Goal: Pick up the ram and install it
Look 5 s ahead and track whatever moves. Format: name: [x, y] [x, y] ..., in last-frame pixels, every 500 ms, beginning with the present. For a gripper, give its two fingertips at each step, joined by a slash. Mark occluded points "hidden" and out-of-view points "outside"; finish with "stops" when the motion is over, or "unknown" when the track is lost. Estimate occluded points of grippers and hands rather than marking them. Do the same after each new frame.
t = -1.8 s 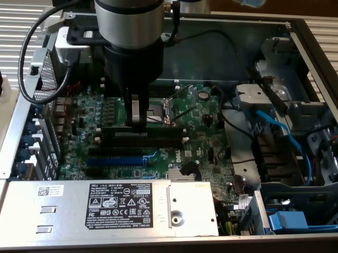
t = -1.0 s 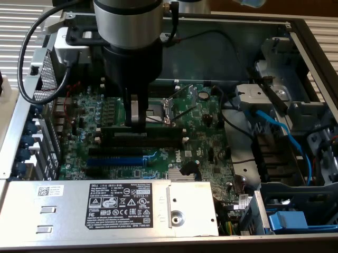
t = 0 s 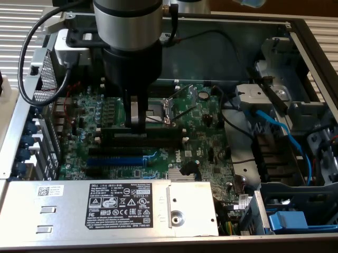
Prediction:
gripper: [139, 130]/[139, 131] [139, 131]/[139, 132] [139, 131]/[139, 132] [139, 132]/[139, 133] [139, 132]/[139, 133] [139, 133]/[139, 134] [139, 133]/[139, 134] [139, 133]/[139, 134] [139, 130]/[139, 137] stops

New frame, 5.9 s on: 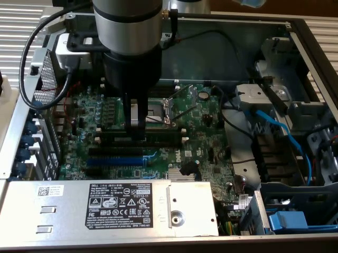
gripper: [139, 127]/[139, 138] [139, 125]/[139, 136] [139, 123]/[139, 134] [140, 123]/[139, 134] [139, 123]/[139, 134] [140, 123]/[139, 134] [139, 128]/[139, 129] stops

